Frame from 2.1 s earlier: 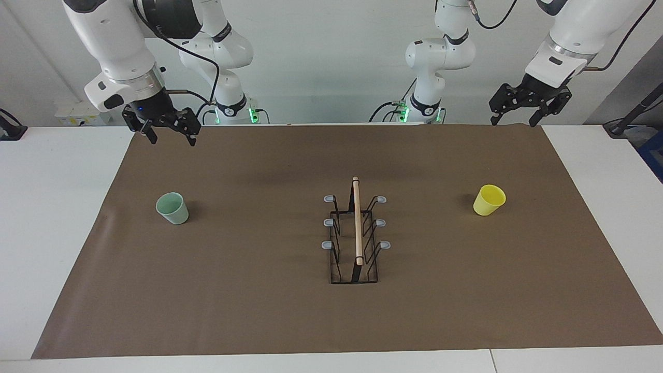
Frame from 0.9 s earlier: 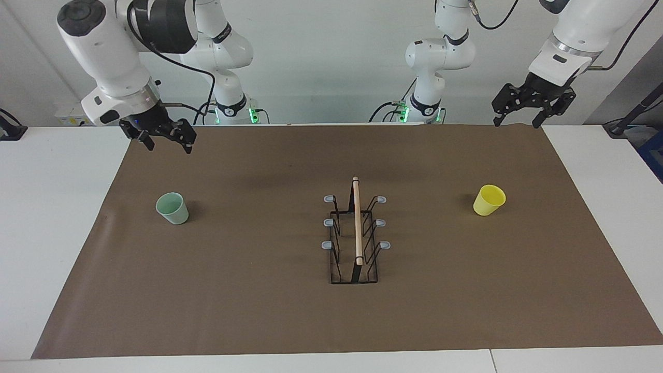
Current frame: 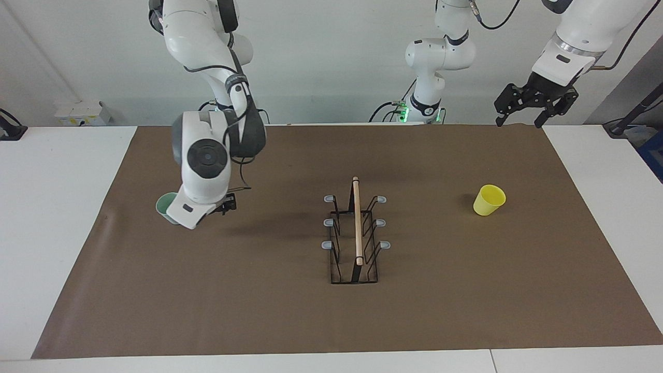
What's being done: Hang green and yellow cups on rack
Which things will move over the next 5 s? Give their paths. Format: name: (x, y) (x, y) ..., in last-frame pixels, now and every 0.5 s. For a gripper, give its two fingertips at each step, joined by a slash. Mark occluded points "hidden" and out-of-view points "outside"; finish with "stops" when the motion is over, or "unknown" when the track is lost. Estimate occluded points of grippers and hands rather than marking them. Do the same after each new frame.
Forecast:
green cup: (172, 208) (172, 208) (172, 208) (172, 208) (172, 208) (172, 208) (172, 208) (171, 208) (176, 205) (188, 198) (202, 191)
robot's left gripper: (501, 123)/(537, 124) (500, 123)/(536, 124) (500, 125)/(536, 126) (504, 145)/(540, 146) (515, 189)/(551, 187) (523, 212)/(554, 208) (539, 223)/(562, 213) (544, 222)/(555, 205) (538, 218)/(536, 197) (535, 212)/(524, 188) (537, 211)/(519, 188)
robot's right gripper: (187, 217)/(221, 212) (193, 219)/(211, 199) (202, 217)/(206, 193) (189, 218)/(191, 194) (184, 221)/(185, 197) (179, 222)/(180, 198) (173, 223)/(174, 200) (171, 220)/(172, 204) (176, 222)/(179, 206) (183, 210)/(194, 195) (197, 202)/(214, 189)

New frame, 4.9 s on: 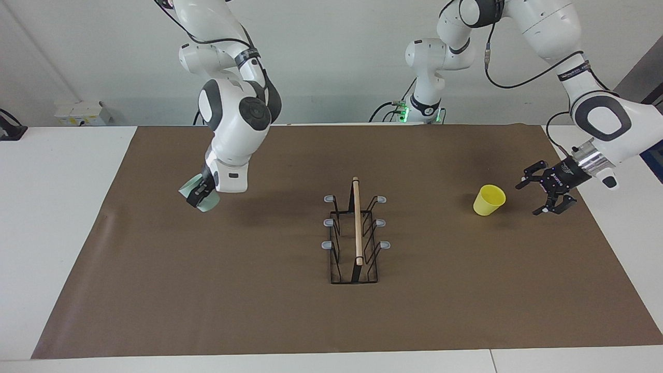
green cup: (199, 194) (213, 184) (232, 168) (257, 157) (281, 149) (298, 152) (324, 173) (332, 180) (331, 184) (334, 199) (334, 201)
robot's left gripper: (536, 213)/(519, 189) (539, 207)/(518, 186) (536, 206)/(514, 187) (529, 203)/(507, 184) (521, 202)/(498, 184) (512, 207)/(489, 189) (499, 214)/(476, 197) (493, 220)/(470, 203) (493, 221)/(470, 204) (493, 221)/(476, 209) (508, 214)/(490, 203)
robot's right gripper: (194, 204)/(209, 190) (206, 190)/(227, 177) (231, 172)/(254, 156) (260, 172)/(283, 153) (277, 164)/(298, 144) (300, 167)/(317, 147) (325, 188)/(341, 168) (330, 192)/(345, 173) (332, 201)/(345, 183) (334, 208)/(347, 191) (328, 212)/(345, 189)

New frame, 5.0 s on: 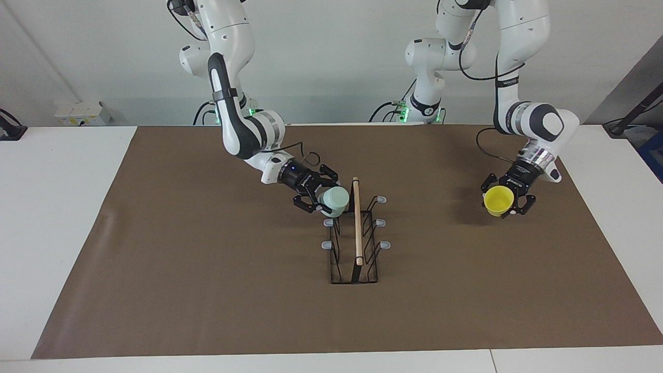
yellow cup: (498, 201) (501, 187) (481, 181) (463, 186) (444, 190) (420, 190) (407, 192) (399, 195) (388, 196) (385, 195) (382, 197)
robot's left gripper: (508, 214)/(490, 203) (510, 204)/(495, 193) (479, 201)/(476, 189) (463, 207)/(466, 197) (443, 208)/(456, 200) (416, 208)/(432, 200) (406, 208)/(423, 200) (399, 210)/(415, 202) (387, 211)/(403, 204) (384, 210)/(399, 202) (379, 208)/(400, 199)
robot's right gripper: (328, 212)/(345, 189) (306, 201)/(330, 179) (252, 192)/(282, 175) (202, 203)/(232, 192) (155, 211)/(178, 196) (143, 206)/(167, 186) (167, 193)/(200, 177) (153, 166)/(192, 160) (145, 137)/(183, 136) (139, 133)/(175, 136) (140, 133)/(176, 135)

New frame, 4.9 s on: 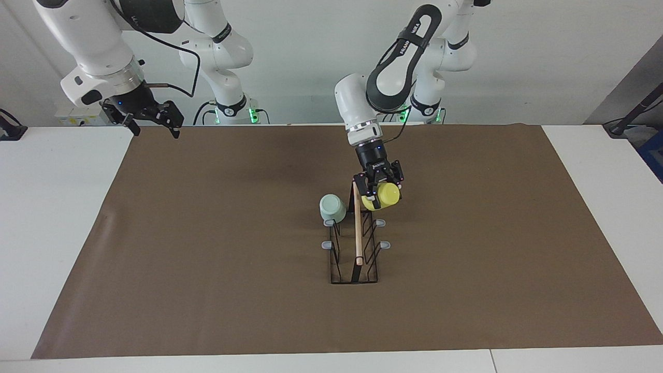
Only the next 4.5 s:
yellow cup: (382, 196) (376, 208) stops
robot's left gripper: (381, 209)/(399, 200) (379, 207)/(403, 197) (399, 211)/(427, 200) (425, 210)/(456, 200) (454, 194)/(488, 191) (489, 154)/(526, 158) (493, 133)/(531, 138) stops

